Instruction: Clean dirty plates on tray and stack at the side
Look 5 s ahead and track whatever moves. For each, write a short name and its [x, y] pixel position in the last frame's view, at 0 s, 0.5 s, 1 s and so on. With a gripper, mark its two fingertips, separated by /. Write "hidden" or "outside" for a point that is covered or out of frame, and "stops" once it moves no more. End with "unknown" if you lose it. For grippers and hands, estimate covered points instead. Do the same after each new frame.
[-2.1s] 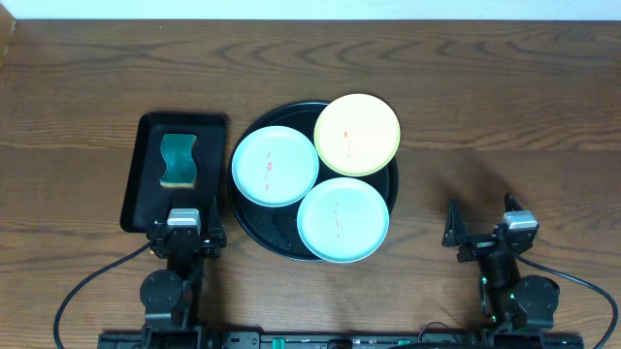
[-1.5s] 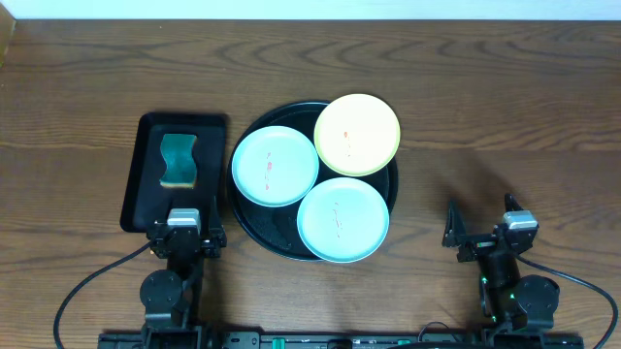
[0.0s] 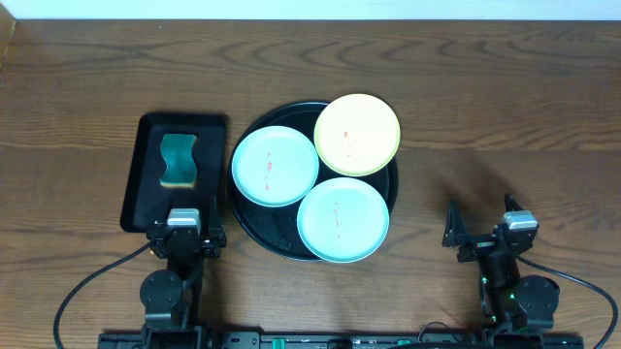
robot's left gripper: [174, 198]/[213, 198] [173, 197]/[213, 197] [166, 184]/[208, 185] [170, 144]/[212, 148] [171, 123]/[214, 127] [179, 122]/[217, 121] [165, 116]/[205, 115] [148, 119]/[189, 116] [150, 125]/[190, 122] stops
robot's right gripper: [451, 200]/[503, 195] [451, 200]/[504, 195] [453, 199]/[505, 194] [465, 171]/[522, 166] [452, 130]/[504, 127] [448, 107]/[496, 107] [374, 119]/[406, 120] [318, 136]/[343, 137] [308, 165]/[323, 164] [311, 170]/[320, 169] [314, 164]/[314, 164]

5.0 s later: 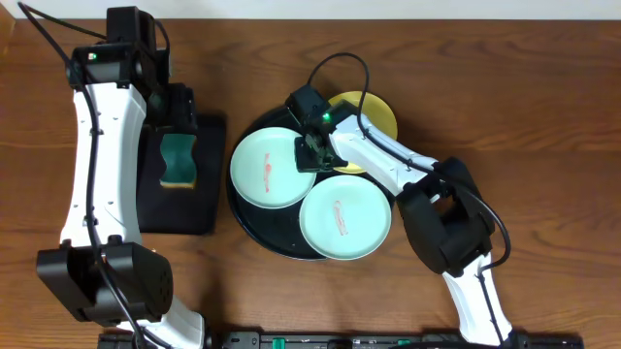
green and yellow sponge: [179, 161] [179, 161] [179, 161] [179, 161] [180, 162] [193, 155] [226, 144] [263, 168] [270, 170] [255, 174] [258, 175]
robot's left gripper: [148, 123]/[187, 120] [143, 142]/[176, 137] [164, 157]/[188, 154] [168, 161]/[186, 159] [179, 163]/[182, 163] [176, 157]/[178, 156] [235, 143]/[237, 143] [258, 166]/[261, 166] [280, 178]/[282, 178] [249, 175]/[251, 175] [249, 163]/[251, 163]

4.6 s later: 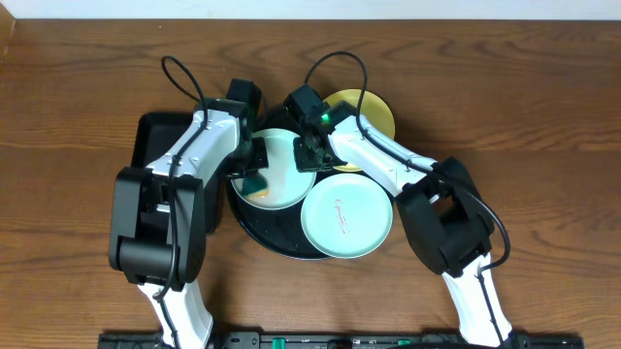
green and yellow sponge: [252, 174] [260, 175] [267, 175] [250, 163] [215, 153] [149, 167] [139, 172] stops
light blue plate: [273, 169] [272, 167] [272, 165] [272, 165] [271, 166] [268, 168] [261, 159] [248, 139] [223, 117] [203, 102] [195, 98]
robot's left gripper: [244, 174]/[246, 173] [256, 160]/[259, 160] [271, 177]/[274, 177] [246, 169]/[248, 169] [211, 134]/[213, 133] [132, 163]/[134, 161] stops
robot's right gripper: [314, 163]/[314, 163] [313, 163]/[313, 163] [313, 162]/[313, 162] [313, 162]/[313, 162] [313, 162]/[313, 162] [309, 159]/[309, 159] [291, 131]/[291, 131] [276, 105]/[276, 105] [252, 76]/[252, 76] [226, 71]/[226, 71] [199, 56]/[199, 56]

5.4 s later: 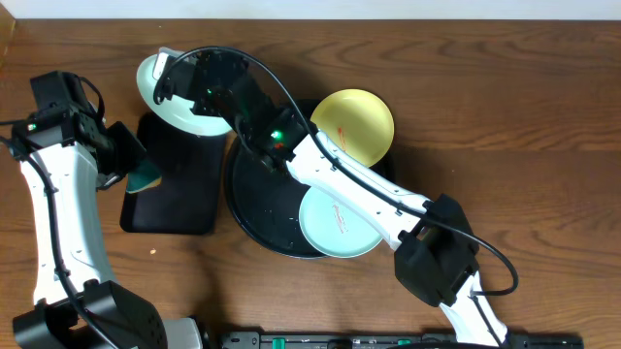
green and yellow sponge: [139, 172] [139, 172] [139, 172] [139, 172] [139, 172] [139, 171] [147, 164] [153, 157] [153, 155] [153, 155] [166, 155]
light blue plate: [187, 95] [260, 115] [387, 109] [459, 124] [451, 153] [447, 163] stops
light blue plate: [344, 215] [344, 215] [344, 215] [344, 215] [344, 215] [344, 215] [344, 215] [344, 215] [346, 215] [315, 201] [296, 196]
robot's left gripper: [129, 164]/[131, 162] [129, 164]/[131, 163] [129, 164]/[131, 162] [129, 164]/[131, 162] [129, 164]/[131, 162] [129, 164]/[131, 162] [134, 161]/[137, 160] [147, 151]/[150, 150] stops
robot's right gripper: [196, 59]/[196, 59] [261, 82]/[261, 82] [443, 76]/[443, 76] [520, 118]/[520, 118] [495, 153]/[495, 153] [481, 161]/[490, 163] [404, 174]/[413, 174] [389, 194]/[397, 193] [386, 205]/[390, 205] [351, 190]/[351, 190] [324, 189]/[324, 189]

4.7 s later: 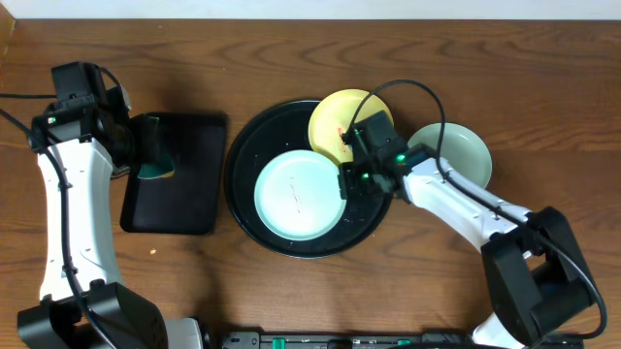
green and yellow sponge: [153, 155] [172, 155] [191, 154] [217, 159] [250, 179] [270, 192] [282, 195] [277, 200] [258, 197] [285, 197] [271, 192]
light blue plate: [300, 195] [294, 197] [288, 199] [283, 201] stops
robot's left gripper: [147, 150]/[149, 149] [147, 150]/[149, 149] [173, 145]/[176, 144] [210, 150]/[213, 150] [257, 176]/[259, 176] [268, 193]/[270, 192] [292, 197]/[295, 197] [268, 202]/[270, 202] [252, 195]/[255, 194] [284, 198]/[286, 198] [263, 191]/[265, 190]
robot's right gripper: [339, 182]/[339, 182] [323, 191]/[326, 191] [326, 187]/[328, 187] [323, 189]/[323, 189] stops

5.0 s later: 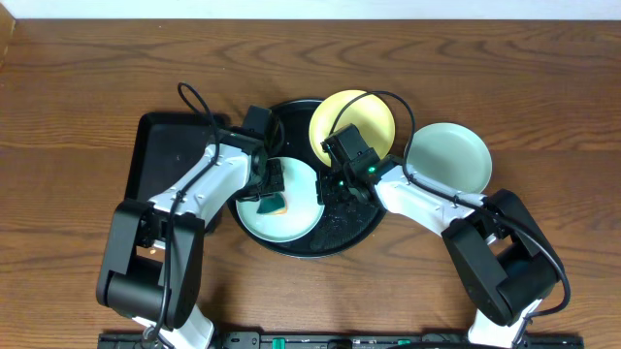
green and yellow sponge: [271, 192] [282, 196] [248, 169] [210, 154] [180, 143] stops
light blue plate: [280, 200] [282, 202] [282, 202] [295, 189] [315, 174] [351, 160] [350, 168] [350, 169] [350, 169] [348, 167] [322, 164]
yellow plate: [352, 131] [349, 129] [349, 129] [349, 128] [348, 128] [347, 128] [341, 127] [341, 127] [338, 126] stops
robot's left gripper: [263, 191]/[265, 190] [281, 198]/[283, 198] [246, 168]/[249, 167] [178, 134]/[181, 133] [171, 135]/[173, 134] stops
robot's right gripper: [322, 190]/[322, 190] [323, 189]/[323, 189] [323, 189]/[323, 189] [326, 189]/[326, 189] [339, 147]/[339, 147] [325, 140]/[325, 140] [364, 147]/[372, 145] [388, 158]/[401, 158] [386, 165]/[390, 165] [387, 162]/[387, 162] [363, 152]/[363, 152]

